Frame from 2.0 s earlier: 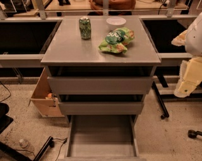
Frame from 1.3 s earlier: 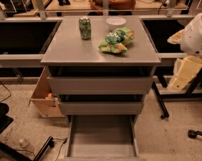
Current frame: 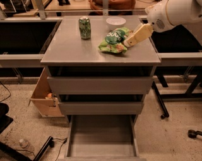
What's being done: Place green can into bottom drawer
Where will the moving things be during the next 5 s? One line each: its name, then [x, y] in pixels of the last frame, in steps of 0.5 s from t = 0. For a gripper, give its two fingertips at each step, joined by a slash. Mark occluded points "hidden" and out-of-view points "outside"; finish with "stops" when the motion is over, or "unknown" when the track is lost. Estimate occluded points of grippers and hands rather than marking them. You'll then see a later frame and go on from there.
robot gripper: [125, 44]/[146, 10] [123, 43]/[143, 9] [120, 38]/[139, 8] [113, 25]/[134, 2] [107, 18]/[127, 1] [102, 17]/[120, 2] [93, 22]/[109, 7] [87, 24]/[102, 10] [80, 26]/[94, 12] [75, 26]/[87, 14] [77, 25]/[85, 16]

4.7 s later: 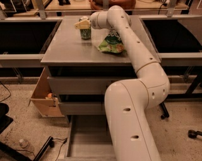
green can: [85, 28] [86, 28] [86, 27] [89, 23] [99, 11] [120, 3] [138, 8] [146, 20] [142, 36] [138, 52] [134, 68]
robot gripper: [75, 26]/[86, 14] [77, 24]/[85, 17] [78, 23]/[84, 18] [81, 19]/[86, 13] [91, 6]/[94, 0] outside outside [137, 12]/[145, 6] [132, 30]/[142, 22] [128, 48]/[140, 39] [124, 65]/[136, 56]

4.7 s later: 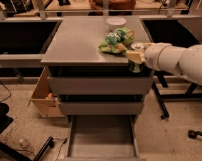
green can: [137, 57] [132, 73] [127, 88] [124, 99] [120, 102] [112, 108] [109, 113] [107, 116] [104, 119] [99, 124] [95, 128]
robot gripper: [127, 54]/[139, 45] [123, 71]/[134, 61] [119, 87]/[129, 77] [116, 98]/[126, 89] [112, 102]/[121, 92] [105, 107]/[114, 98] [102, 113]/[110, 104] [101, 115]/[109, 107] [98, 119]/[105, 111] [93, 125]/[98, 116] [90, 130]/[95, 120]

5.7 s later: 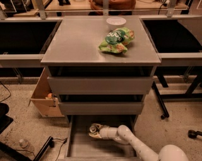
green can: [93, 132] [93, 135] [93, 137] stops
robot gripper: [89, 134]/[92, 125] [88, 138]/[92, 128] [88, 139]/[92, 129] [88, 139]/[92, 129] [89, 143]/[92, 128] [89, 148]/[93, 126] [90, 150]/[94, 124] [96, 149]/[100, 122] [99, 146]/[105, 118] [96, 147]/[104, 117] [99, 145]/[109, 115]

